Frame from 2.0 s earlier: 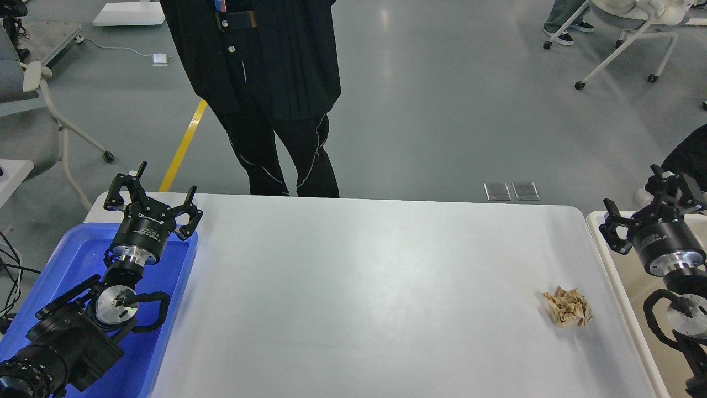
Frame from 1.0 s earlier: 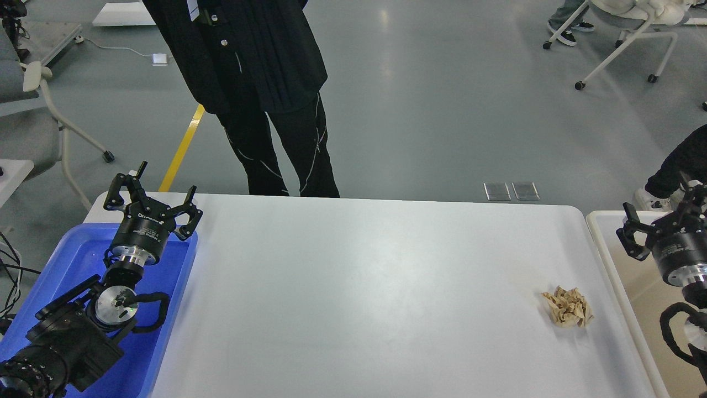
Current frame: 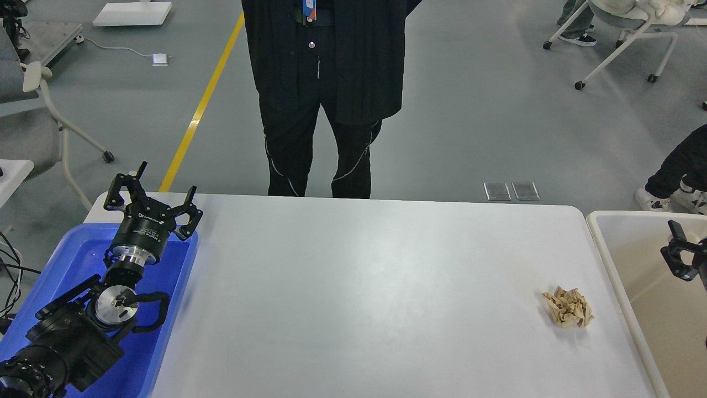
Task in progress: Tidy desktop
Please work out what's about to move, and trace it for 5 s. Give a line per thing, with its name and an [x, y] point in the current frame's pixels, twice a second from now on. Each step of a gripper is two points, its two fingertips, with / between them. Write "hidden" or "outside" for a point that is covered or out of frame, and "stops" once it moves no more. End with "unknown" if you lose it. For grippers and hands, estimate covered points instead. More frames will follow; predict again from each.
crumpled brown paper ball: [568, 307] [568, 307] [568, 307] [568, 307] [568, 307] [568, 307] [568, 307] [567, 308] [561, 310] [566, 286] [568, 219]
robot's right gripper: outside/[689, 217] [684, 178]/[656, 215] [597, 204]/[624, 227] [567, 252]/[605, 250] [524, 278]/[558, 269] [529, 280]/[563, 270] [536, 295]/[572, 286] [540, 296]/[562, 291] [548, 296]/[548, 296] [554, 272]/[554, 272] [559, 205]/[559, 205]

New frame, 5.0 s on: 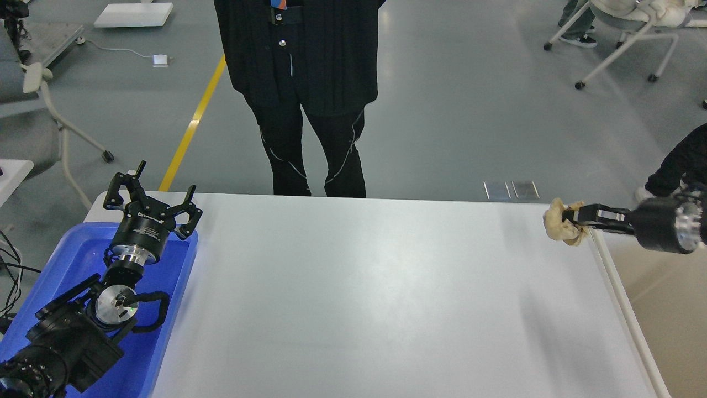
crumpled brown paper ball: [566, 222] [617, 165] [652, 135] hidden hidden hidden hidden hidden hidden hidden hidden
robot's right gripper: [557, 209]/[557, 209] [602, 142]/[602, 142] [699, 109]/[699, 109] outside outside outside [698, 306]/outside [690, 299]/outside [695, 274]/outside [701, 152]/outside outside

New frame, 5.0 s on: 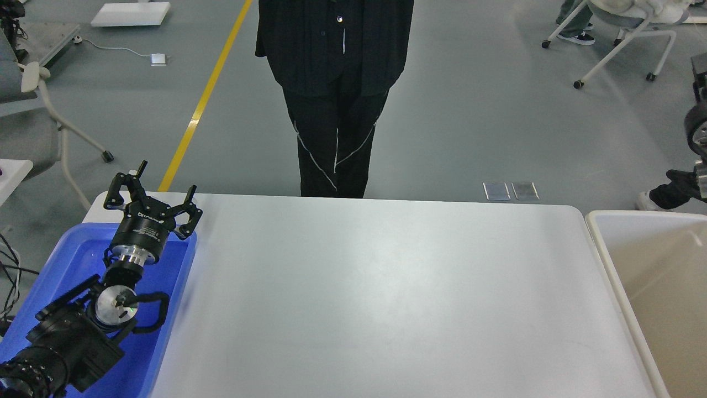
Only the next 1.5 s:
robot's right gripper: outside outside/[669, 83] [634, 126]/[592, 159] [622, 156]/[579, 184]

